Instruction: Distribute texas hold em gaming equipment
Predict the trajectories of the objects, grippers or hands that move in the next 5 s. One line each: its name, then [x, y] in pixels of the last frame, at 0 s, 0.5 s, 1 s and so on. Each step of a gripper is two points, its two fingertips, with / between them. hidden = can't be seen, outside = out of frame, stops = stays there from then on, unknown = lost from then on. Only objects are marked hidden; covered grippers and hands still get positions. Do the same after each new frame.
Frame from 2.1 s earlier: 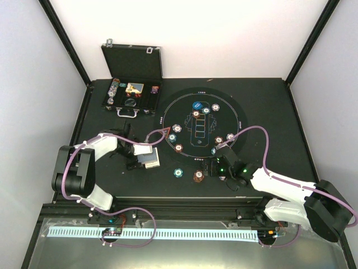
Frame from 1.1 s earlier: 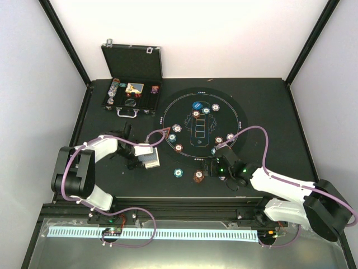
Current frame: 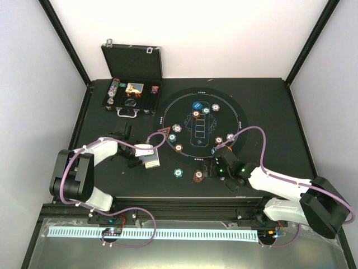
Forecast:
deck of blue-backed cards: [148, 156] [152, 152] [155, 150] [157, 153] stops
blue-backed playing card: [148, 155] [152, 152] [155, 150] [157, 153] stops
left gripper: [147, 154]/[144, 162] [150, 150]/[147, 160] [154, 148]/[150, 159] [156, 150]/[153, 161] stops
right gripper: [201, 165]/[202, 171] [186, 153]/[187, 158] [171, 144]/[174, 149] [162, 152]/[164, 155] [159, 149]/[161, 153] stops

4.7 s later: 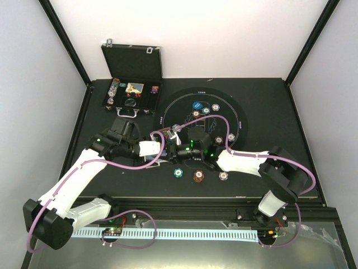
deck of blue-backed cards: [156, 155] [156, 155] [156, 156] [155, 156] [154, 157] [153, 157] [150, 157] stops
blue-backed playing card: [157, 154] [157, 155] [157, 156] [162, 154] [165, 155] [170, 154] [168, 133] [164, 118] [164, 122] stops
left gripper: [157, 152]/[153, 160] [157, 152]/[153, 160] [156, 153]/[153, 161] [155, 153]/[152, 162] [155, 154]/[151, 163] [153, 154]/[150, 164] [151, 154]/[148, 164] stops
right gripper: [157, 152]/[159, 156] [159, 151]/[161, 153] [161, 152]/[162, 154] [164, 150]/[164, 151] [168, 150]/[168, 151] [173, 148]/[173, 149] [170, 128]/[171, 129] [167, 114]/[168, 115] [170, 113]/[172, 116] [168, 132]/[170, 136] [160, 150]/[162, 154]

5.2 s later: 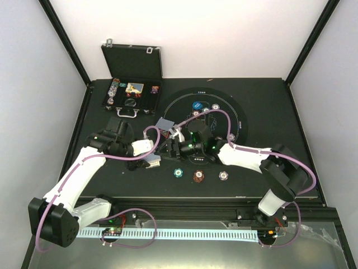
blue-backed playing card: [150, 154] [150, 154] [150, 153] [150, 153] [150, 153] [152, 152] [157, 151] [164, 149] [176, 139] [198, 101] [199, 100]
right gripper: [156, 150]/[158, 154] [152, 151]/[154, 155] [153, 150]/[155, 153] [156, 149]/[157, 152] [153, 150]/[155, 153] [154, 150]/[154, 152] [156, 150]/[157, 151] [161, 149]/[161, 150] [174, 139]/[174, 140] [196, 100]/[197, 101] [200, 96]/[201, 98]

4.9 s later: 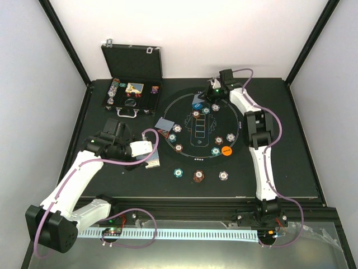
blue-backed playing card: [148, 154] [148, 154] [148, 154] [148, 155] [148, 155] [148, 155] [155, 153] [165, 149] [188, 143] [210, 142] [216, 145]
right gripper: [199, 97]/[199, 98] [210, 91]/[212, 95] [182, 123]/[184, 128] [160, 147]/[162, 151] [150, 152]/[152, 155] [150, 153]/[151, 155] [156, 150]/[156, 151] [161, 148]/[162, 149] [185, 142]/[185, 143] [207, 142]/[207, 143] [217, 144]/[217, 145]

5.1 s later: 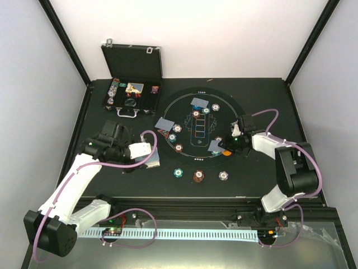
blue-backed playing card: [148, 156] [148, 156] [148, 156] [148, 156] [148, 156] [153, 154] [165, 149] [175, 141] [171, 127] stops
right gripper: [218, 144]/[219, 145] [214, 140]/[217, 145] [188, 142]/[191, 146] [155, 149]/[157, 154] [152, 152]/[153, 154] [153, 152]/[154, 153] [161, 148]/[162, 149] [169, 140]/[170, 141] [167, 126]/[167, 127] [169, 122]/[169, 123] [171, 120]/[173, 122]

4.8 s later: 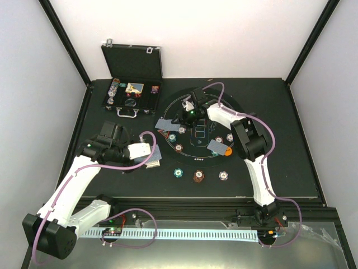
blue-backed playing card: [150, 154] [150, 154] [150, 154] [150, 154] [150, 154] [152, 154] [156, 153] [162, 150] [172, 142] [188, 119] [195, 108]
right gripper: [171, 121]/[172, 123] [170, 117]/[173, 121] [169, 113]/[174, 119] [170, 125]/[174, 131] [164, 140]/[166, 145] [154, 148]/[156, 152] [156, 149]/[157, 151] [159, 148]/[160, 149] [170, 140]/[170, 141] [187, 117]/[188, 119] [196, 102]/[198, 106]

